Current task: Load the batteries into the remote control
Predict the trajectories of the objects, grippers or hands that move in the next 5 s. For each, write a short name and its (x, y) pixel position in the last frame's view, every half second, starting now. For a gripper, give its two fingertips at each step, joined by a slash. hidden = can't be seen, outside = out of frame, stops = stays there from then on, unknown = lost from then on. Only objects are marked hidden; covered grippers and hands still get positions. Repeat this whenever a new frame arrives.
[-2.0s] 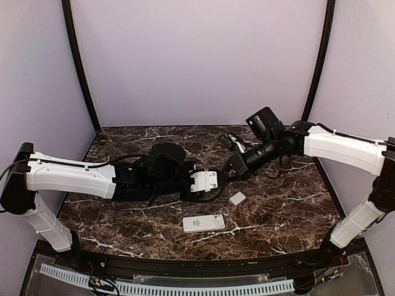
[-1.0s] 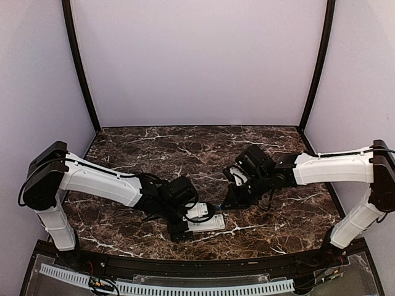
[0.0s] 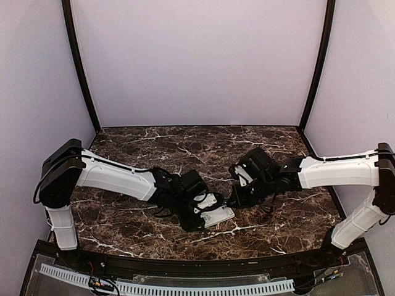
robot's right gripper: (228, 205)/(229, 205) (230, 208)/(231, 208) (229, 210)/(231, 210) (228, 211)/(229, 211) (227, 211)/(230, 211) (227, 210)/(233, 209) (230, 210)/(235, 209) (231, 214)/(234, 214) (231, 214)/(233, 214) (230, 213)/(232, 213) (234, 215)/(235, 214)

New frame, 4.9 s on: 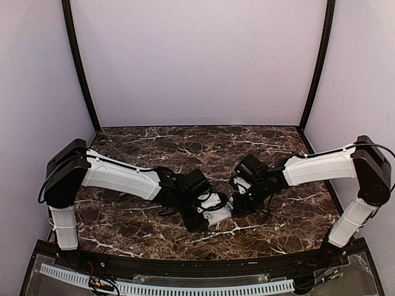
robot's right gripper: (233, 215)/(234, 215) (232, 212)/(233, 211) (232, 214)/(233, 214) (230, 213)/(231, 213) (228, 212)/(230, 211) (226, 210)/(229, 209) (227, 208)/(230, 208) (230, 213)/(231, 212) (229, 212)/(230, 212) (227, 212)/(229, 211) (225, 212)/(227, 212)

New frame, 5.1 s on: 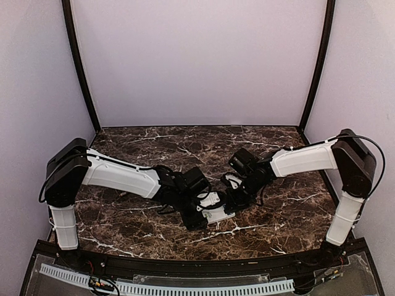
robot's right gripper: (225, 212)/(227, 212) (226, 212)/(227, 212) (231, 211)/(232, 211) (229, 213)/(230, 213) (226, 213)/(231, 212) (226, 211)/(231, 211) (231, 210)/(234, 210) (234, 213)/(234, 213) (232, 214)/(232, 214) (228, 188)/(232, 184) (237, 213)/(235, 205)

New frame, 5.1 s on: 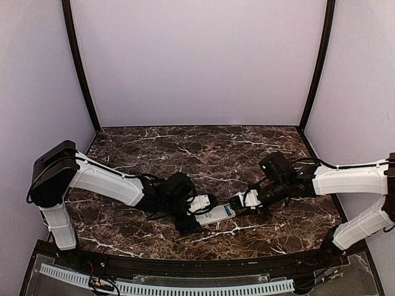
robot's right gripper: (236, 216)/(234, 209) (232, 217)/(230, 212) (231, 217)/(229, 214) (230, 215)/(229, 213) (230, 214)/(229, 213) (230, 214)/(229, 212) (229, 214)/(229, 212) (230, 213)/(228, 209) (226, 187)/(228, 186) (230, 207)/(234, 207) (228, 208)/(231, 208)

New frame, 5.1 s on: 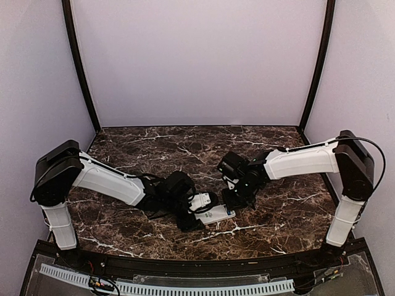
robot's right gripper: (228, 209)/(231, 208) (226, 211)/(229, 210) (227, 206)/(228, 205) (228, 206)/(229, 206) (229, 213)/(230, 213) (228, 211)/(229, 211) (224, 210)/(229, 209) (225, 210)/(229, 210) (228, 212)/(231, 212) (226, 208)/(230, 208) (230, 200)/(230, 194)

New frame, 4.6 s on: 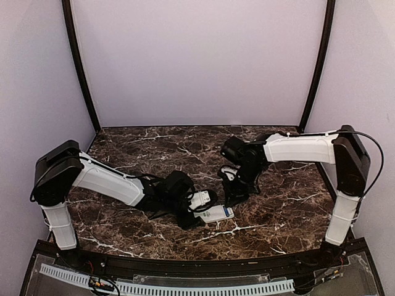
robot's right gripper: (226, 206)/(229, 206) (231, 204)/(231, 199) (229, 218)/(227, 214) (228, 217)/(227, 213) stops

